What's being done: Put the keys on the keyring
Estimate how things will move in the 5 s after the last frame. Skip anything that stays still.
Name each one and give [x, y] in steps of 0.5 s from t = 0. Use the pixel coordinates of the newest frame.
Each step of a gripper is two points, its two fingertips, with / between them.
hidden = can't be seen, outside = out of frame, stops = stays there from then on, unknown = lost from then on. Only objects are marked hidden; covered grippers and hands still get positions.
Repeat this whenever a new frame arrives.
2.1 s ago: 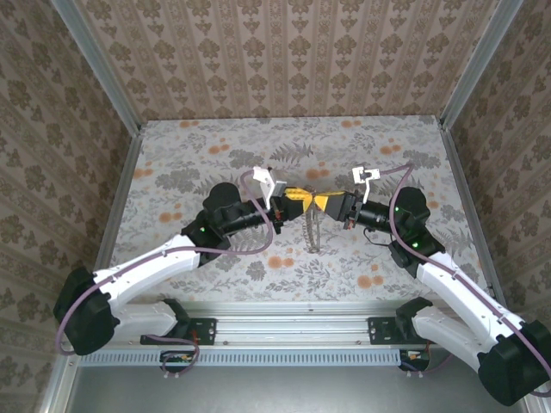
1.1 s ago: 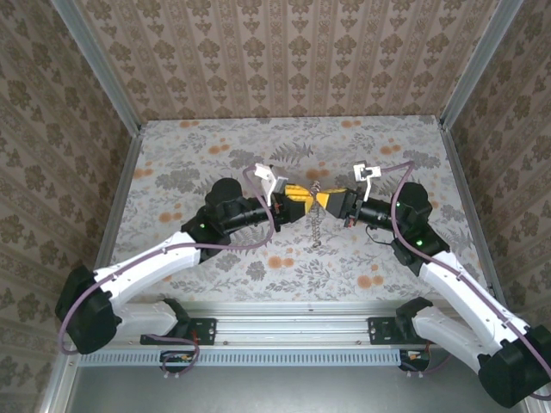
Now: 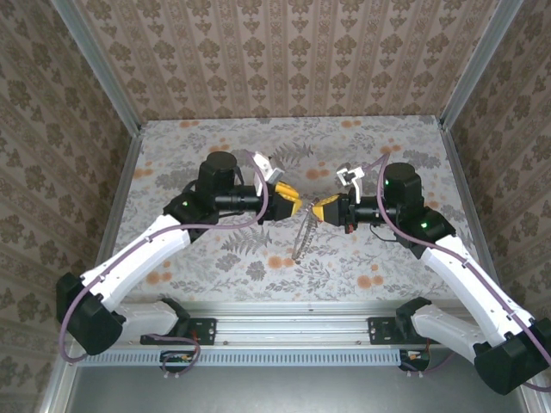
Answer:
large metal keyring holder: [305, 231] [306, 232] [303, 228] [304, 228] [309, 225] [311, 218] [309, 219] [308, 220] [307, 218] stops
key with red tag: [313, 220] [313, 220] [313, 220] [315, 219] [317, 216] [315, 207] [315, 205] [314, 203] [315, 203] [316, 204] [310, 207]
robot's left gripper: [298, 197]/[301, 205] [304, 202]/[307, 210] [307, 203]/[310, 211] [309, 205]/[309, 205] [311, 203]/[311, 203] [308, 195]/[308, 196] stops
robot's right gripper: [314, 209]/[314, 209] [313, 210]/[313, 210] [313, 209]/[313, 209] [313, 209]/[313, 209] [319, 200]/[323, 195] [323, 199]/[327, 195] [315, 207]/[318, 202] [308, 212]/[311, 208] [310, 213]/[311, 212] [311, 214]/[312, 213] [306, 218]/[306, 218]

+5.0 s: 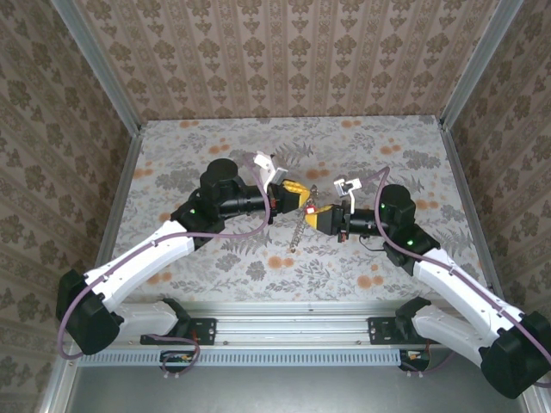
large metal keyring holder: [303, 219] [309, 217] [311, 213] [309, 213] [307, 212] [310, 211] [312, 210] [312, 211] [309, 213] [309, 214] [304, 218]
key with red tag: [310, 207] [322, 201] [317, 202] [315, 201] [313, 200] [314, 200] [314, 201] [315, 201] [315, 202] [313, 204] [308, 207]
robot's left gripper: [308, 193]/[308, 194] [307, 191]/[308, 192] [306, 188]/[307, 188] [307, 187]/[307, 188] [309, 188]/[309, 189] [309, 188]/[309, 188] [310, 186]/[310, 186] [311, 185]/[311, 186] [311, 185]/[311, 186] [298, 180]/[303, 188] [285, 174]/[290, 184]
robot's right gripper: [306, 218]/[306, 218] [327, 210]/[330, 206] [339, 196]/[343, 193] [322, 189]/[324, 189] [318, 200]/[320, 199] [326, 189]/[330, 187] [317, 188]/[319, 186] [316, 187]/[317, 187] [316, 187]/[316, 187] [315, 191]/[315, 191] [306, 196]/[306, 195]

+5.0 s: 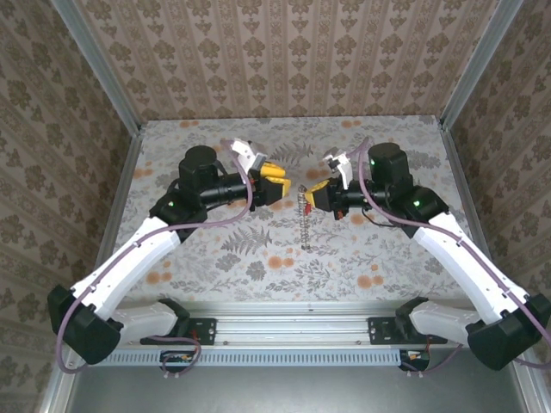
robot's left gripper: [284, 174]/[290, 183] [292, 188]/[295, 196] [300, 192]/[303, 199] [304, 194]/[306, 199] [307, 194]/[307, 195] [306, 188]/[306, 189] [307, 188]/[308, 189] [309, 189]/[309, 189] [310, 189]/[310, 189] stops
robot's right gripper: [306, 195]/[306, 195] [309, 198]/[309, 197] [309, 197]/[309, 197] [308, 196]/[309, 196] [310, 194]/[316, 186] [325, 192]/[334, 186] [315, 205]/[324, 195] [311, 199]/[316, 195] [311, 206]/[314, 202] [306, 210]/[309, 207] [313, 210]/[320, 201]

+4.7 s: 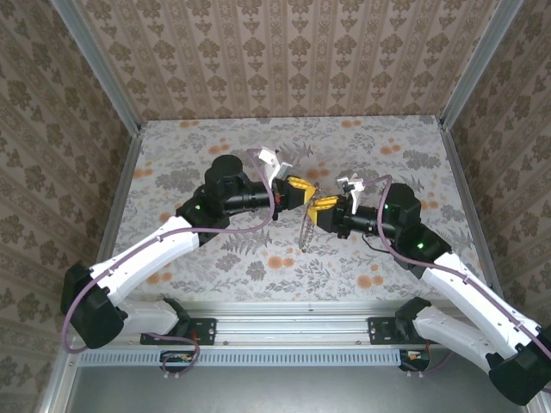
key with red tag: [315, 201] [314, 202] [314, 203] [314, 204] [315, 204] [315, 204] [313, 206] [312, 211] [310, 215] stops
robot's left gripper: [313, 190]/[313, 190] [313, 186]/[313, 187] [313, 186]/[313, 187] [313, 186]/[313, 186] [314, 186]/[314, 187] [313, 186]/[314, 186] [309, 182]/[313, 189] [293, 182]/[297, 191] [295, 188]/[298, 196] [302, 194]/[304, 200] [305, 199]/[307, 204]
robot's right gripper: [309, 211]/[312, 206] [323, 201]/[331, 193] [320, 187]/[322, 184] [317, 189]/[319, 186] [317, 188]/[318, 186] [317, 187]/[317, 187] [317, 191]/[317, 191] [314, 193]/[314, 193] [309, 201]/[309, 201] stops

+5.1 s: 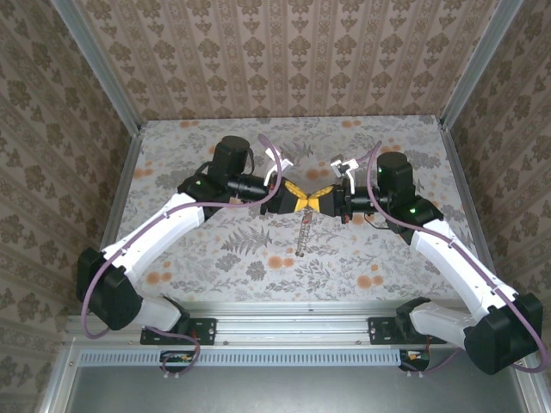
large metal keyring holder: [304, 227] [305, 228] [302, 229] [306, 222] [307, 220] [309, 214] [304, 211] [306, 211] [309, 213] [312, 214] [316, 214]
key with red tag: [308, 217] [309, 217] [309, 217] [309, 210] [311, 206] [312, 200] [313, 194] [315, 195] [317, 198] stops
robot's left gripper: [306, 200]/[307, 204] [306, 201]/[307, 205] [307, 202]/[307, 203] [307, 199]/[307, 200] [306, 192]/[306, 193] [308, 184]/[308, 185] stops
robot's right gripper: [309, 201]/[309, 201] [309, 201]/[309, 201] [309, 201]/[309, 201] [312, 193]/[315, 189] [325, 191]/[329, 187] [315, 200]/[319, 195] [308, 203]/[312, 198] [319, 207]/[323, 201] [322, 191]/[325, 187] [317, 187]/[319, 184] [313, 189]/[315, 185]

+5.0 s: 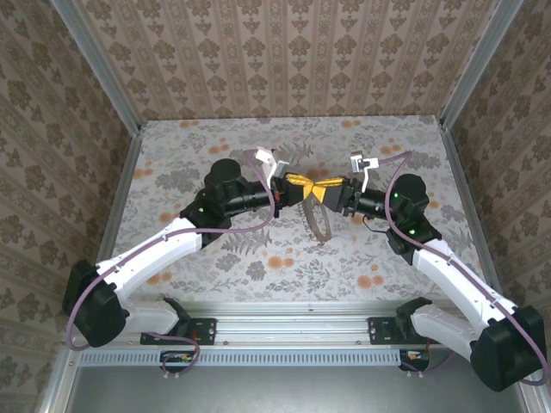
large metal keyring holder: [316, 214] [313, 216] [311, 216] [312, 215] [312, 213] [309, 213] [305, 213] [303, 212] [305, 210] [310, 207] [313, 205]
key with red tag: [317, 201] [316, 203] [316, 204] [316, 203] [315, 202] [312, 200] [309, 200] [308, 200] [310, 197] [312, 193] [314, 190]
robot's left gripper: [312, 185]/[312, 185] [312, 185]/[312, 186] [306, 176]/[311, 183] [302, 181]/[308, 188] [300, 177]/[305, 184] [296, 184]/[299, 189] [296, 186]/[298, 191] [304, 187]/[305, 191] [304, 186]/[305, 188] [305, 185]/[305, 185] [309, 183]/[310, 183]
robot's right gripper: [314, 189]/[315, 185] [314, 189]/[314, 189] [314, 191]/[314, 191] [315, 191]/[315, 191] [316, 191]/[317, 191] [309, 184]/[309, 184] [307, 187]/[307, 187] [305, 186]/[306, 185] [306, 185]/[306, 185] [308, 183]/[312, 177] [334, 171]/[341, 166]

